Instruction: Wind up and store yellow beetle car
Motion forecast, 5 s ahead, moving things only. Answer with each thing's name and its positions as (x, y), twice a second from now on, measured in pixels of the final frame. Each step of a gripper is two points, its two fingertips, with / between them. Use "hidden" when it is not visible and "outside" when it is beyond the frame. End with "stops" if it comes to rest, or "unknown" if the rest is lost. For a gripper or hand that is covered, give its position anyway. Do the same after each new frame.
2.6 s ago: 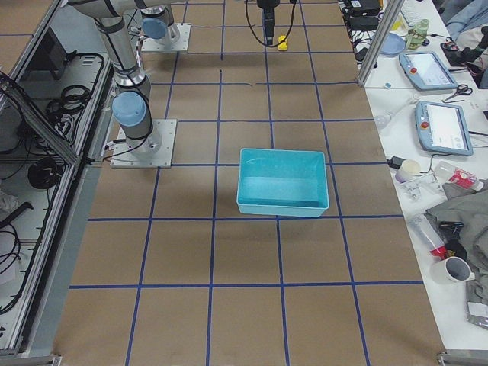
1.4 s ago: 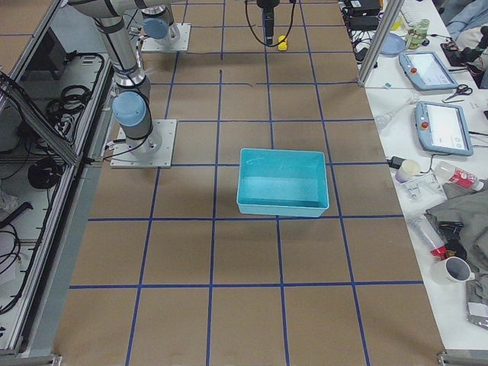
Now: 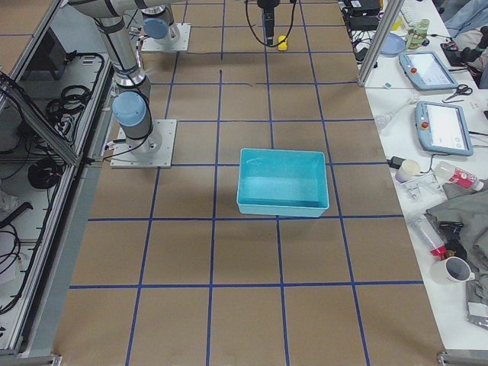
robot's left gripper: outside outside outside/(267, 3) (264, 6)/(277, 11) (265, 17)/(281, 20) (272, 30)/(288, 31) (275, 41)/(290, 42) (275, 44)/(289, 45) (277, 44)/(287, 45) stops

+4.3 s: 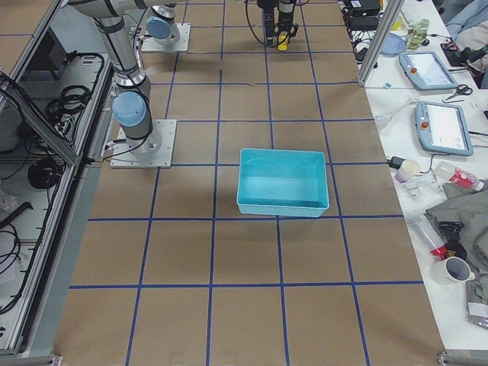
yellow beetle toy car: (282, 43) (283, 44) (285, 44) (285, 46) (284, 49) (284, 49) (283, 45) (282, 41) (281, 38) (280, 36) (281, 57)
robot's left gripper: (277, 44)/(287, 44) (279, 45)/(286, 45) (281, 46)/(288, 46) (281, 51)/(289, 50) (280, 52)/(287, 52) (279, 50)/(286, 50) (279, 46)/(286, 46) (277, 42)/(284, 42) (276, 39)/(283, 40) (275, 37)/(282, 37) (273, 31)/(287, 31)

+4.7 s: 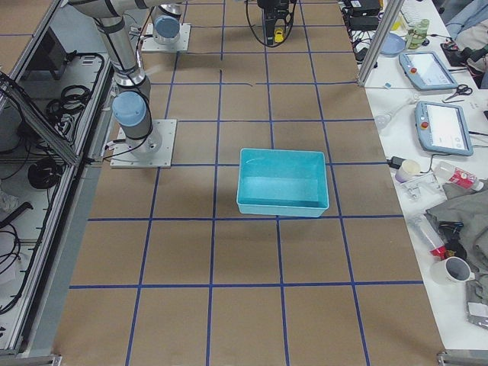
yellow beetle toy car: (279, 35) (283, 73) (287, 112) (291, 145) (291, 145) (291, 145) (291, 145) (291, 145) (291, 145) (292, 143) (294, 139)
robot's left gripper: (274, 34)/(284, 35) (272, 26)/(288, 26) (272, 8)/(287, 9) outside outside outside outside outside outside stops
robot's right gripper: (269, 31)/(270, 45) (269, 31)/(270, 45) (269, 31)/(270, 45) (269, 31)/(270, 45) (270, 31)/(270, 44) (269, 42)/(274, 56) (274, 75)/(285, 88) (286, 110)/(305, 117) (291, 130)/(311, 133) (285, 140)/(304, 142) (285, 143)/(298, 145)

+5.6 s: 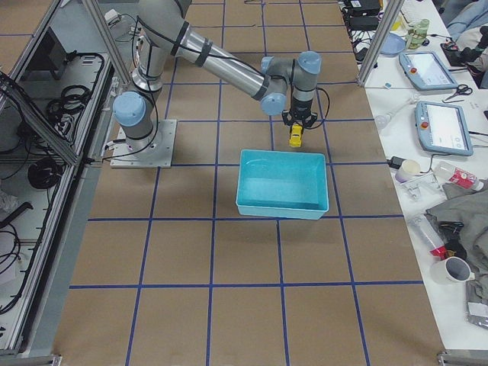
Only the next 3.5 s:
yellow beetle toy car: (296, 136) (299, 141) (294, 170) (291, 189) stops
robot's right gripper: (291, 129)/(302, 130) (294, 133)/(305, 134) (288, 170)/(300, 170) (284, 186)/(295, 185) (282, 180)/(299, 180) (279, 146)/(304, 150) (272, 94)/(293, 105) (266, 45)/(276, 58)

